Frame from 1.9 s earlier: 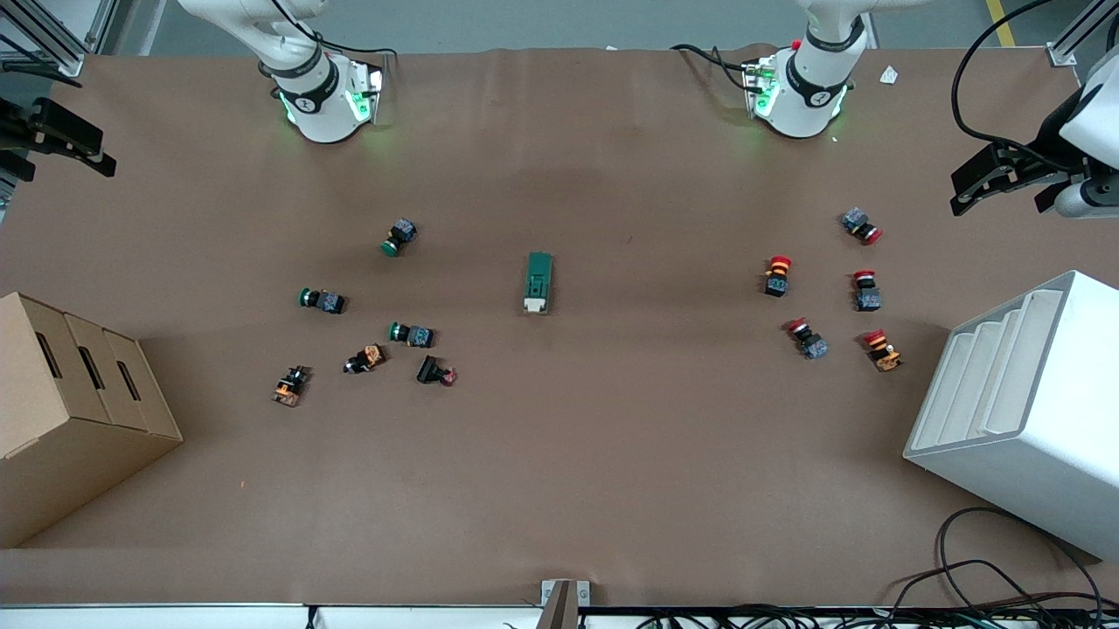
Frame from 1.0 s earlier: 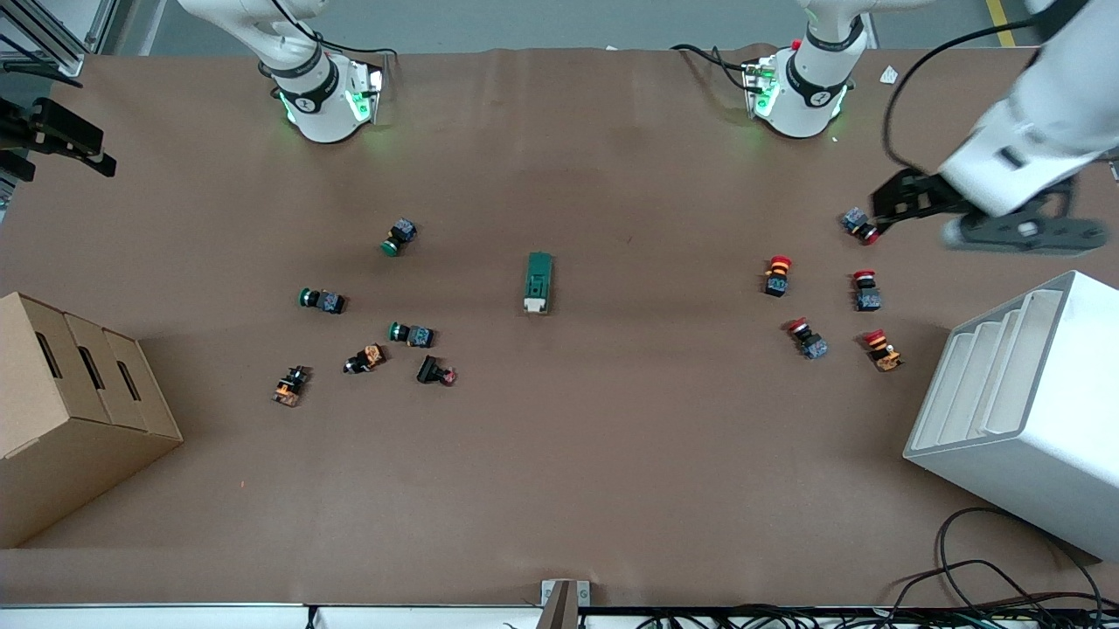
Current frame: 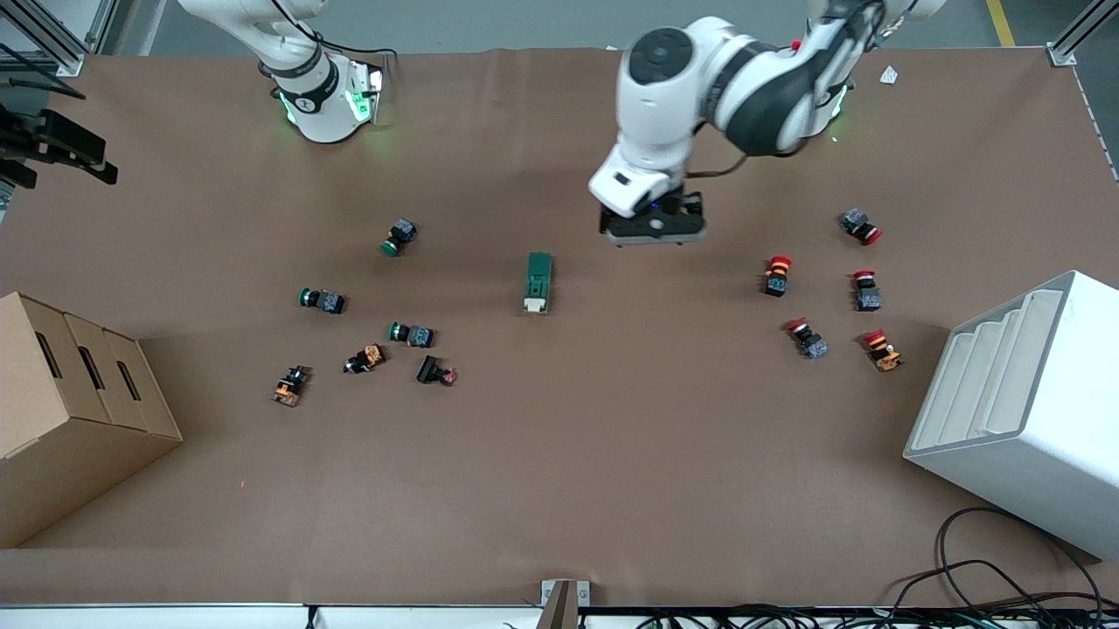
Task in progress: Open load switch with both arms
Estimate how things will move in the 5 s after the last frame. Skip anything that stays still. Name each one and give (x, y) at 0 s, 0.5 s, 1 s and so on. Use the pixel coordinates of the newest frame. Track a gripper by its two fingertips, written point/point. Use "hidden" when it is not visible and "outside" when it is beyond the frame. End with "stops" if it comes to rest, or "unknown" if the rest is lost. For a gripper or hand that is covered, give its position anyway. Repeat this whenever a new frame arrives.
robot's left gripper: (622, 243)/(677, 241) (558, 226)/(607, 222) (525, 218)/(568, 218) (509, 224)/(552, 226) (515, 244)/(558, 247) (518, 257)/(560, 259) (519, 270)/(561, 274) stops
robot's right gripper: (39, 182)/(114, 178) (71, 245)/(140, 242) (133, 254)/(194, 269) (302, 265)/(349, 299) (438, 279)/(462, 323) (494, 291)/(506, 336) (522, 277)/(531, 321) (521, 258)/(529, 302) (522, 241)/(532, 285) (526, 230)/(536, 274) (532, 215)/(542, 258)

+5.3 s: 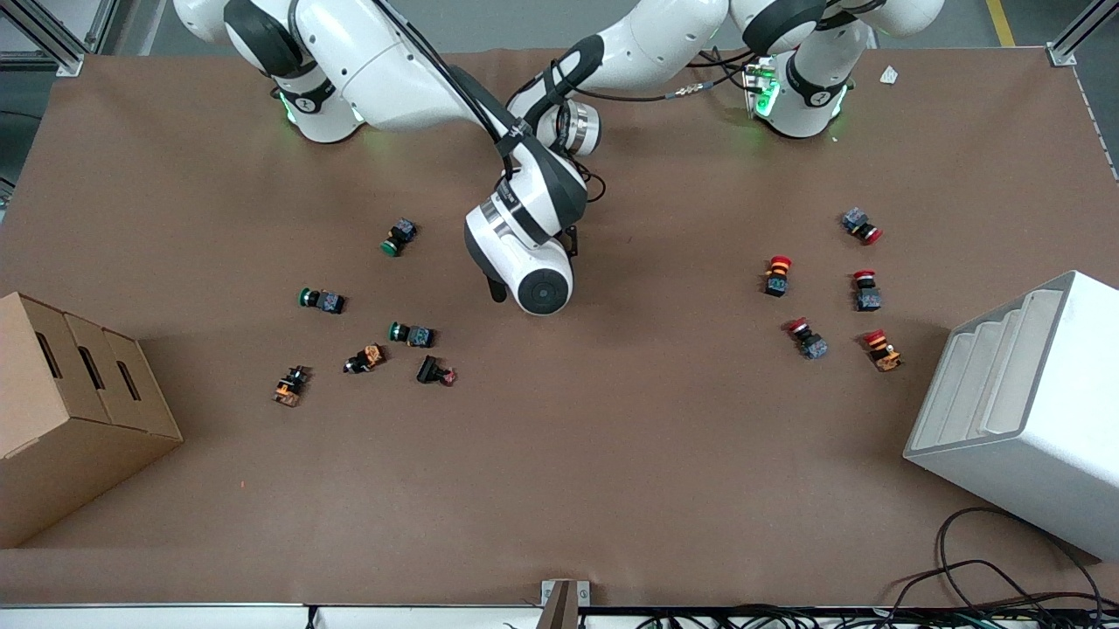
robot's left gripper: (517, 275)/(559, 278) (517, 275)/(559, 278) (515, 277)/(557, 280) (511, 267)/(555, 264) (502, 268)/(549, 257) (533, 293)/(583, 271) (634, 323)/(684, 291) (781, 337)/(836, 301) (879, 284)/(949, 264) (915, 208)/(991, 204) (933, 185)/(1009, 187)
robot's right gripper: (531, 213)/(541, 256) (530, 214)/(540, 257) (466, 256)/(491, 298) (312, 302)/(360, 333) (177, 324)/(239, 335) (95, 318)/(161, 325) (97, 319)/(163, 324) (114, 312)/(179, 315) (100, 283)/(168, 285) (84, 251)/(154, 254) (61, 209)/(133, 212)

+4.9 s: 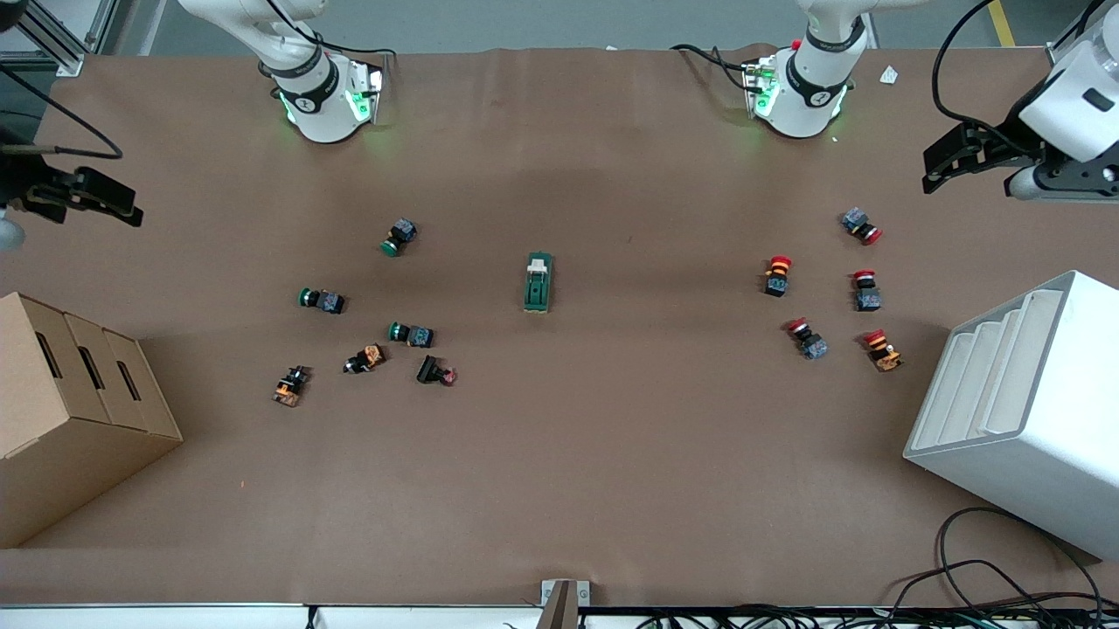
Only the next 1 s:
robot's right gripper: (66, 216)/(138, 219) (47, 188)/(121, 192) (47, 184)/(121, 187)

